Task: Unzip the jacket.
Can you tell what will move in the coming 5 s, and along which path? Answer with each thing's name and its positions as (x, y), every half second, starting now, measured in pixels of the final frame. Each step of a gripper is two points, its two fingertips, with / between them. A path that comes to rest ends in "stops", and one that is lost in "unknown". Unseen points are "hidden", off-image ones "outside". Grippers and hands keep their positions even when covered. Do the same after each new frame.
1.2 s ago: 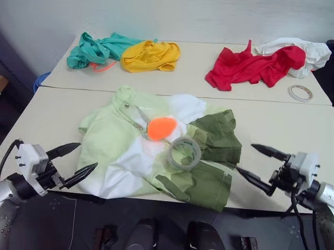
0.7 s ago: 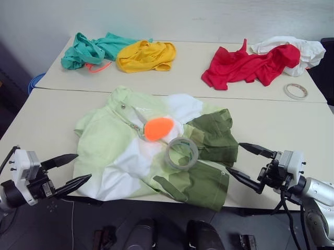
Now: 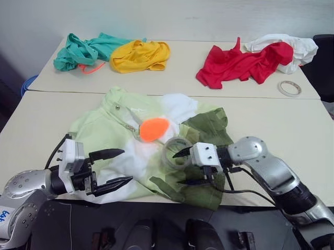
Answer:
green and white jacket: (150, 149) (152, 149) (150, 149) (146, 149) (148, 150) (159, 152) (170, 154) (174, 152) (177, 150) stops
wide clear tape roll: (177, 154) (198, 146) (262, 119) (279, 123) (276, 123) (278, 124) (280, 124) stops
orange plush zipper charm: (154, 129) (155, 129) (153, 129) (149, 129) (151, 129) (163, 127) (175, 126) (179, 125) (181, 125) (181, 126) (178, 128)
left gripper: (125, 151)/(133, 178) (126, 152)/(134, 177) (131, 149)/(140, 174) (126, 149)/(135, 174) (120, 156)/(127, 178) (142, 169)/(147, 182) (164, 182)/(166, 185) (155, 177)/(159, 188) (134, 176)/(139, 197) (133, 143)/(137, 167) (142, 129)/(145, 150)
right gripper: (172, 157)/(177, 182) (198, 152)/(193, 160) (262, 120)/(253, 128) (271, 115)/(262, 128) (255, 105)/(249, 120) (241, 101)/(239, 111) (226, 96)/(229, 103) (239, 86)/(234, 97) (257, 75)/(242, 93) (216, 99)/(208, 121) (182, 120)/(179, 134)

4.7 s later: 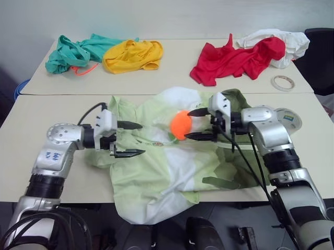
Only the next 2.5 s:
orange plush zipper charm: (181, 126) (176, 129) (229, 128) (281, 127) (323, 126) (309, 139)
left gripper: (142, 127)/(146, 151) (141, 130)/(145, 149) (137, 130)/(143, 149) (132, 131)/(140, 149) (128, 131)/(138, 148) (111, 132)/(120, 153)
right gripper: (187, 114)/(184, 135) (179, 124)/(176, 133) (233, 125)/(230, 132) (287, 126)/(284, 131) (330, 126)/(326, 130) (299, 103)/(284, 127)

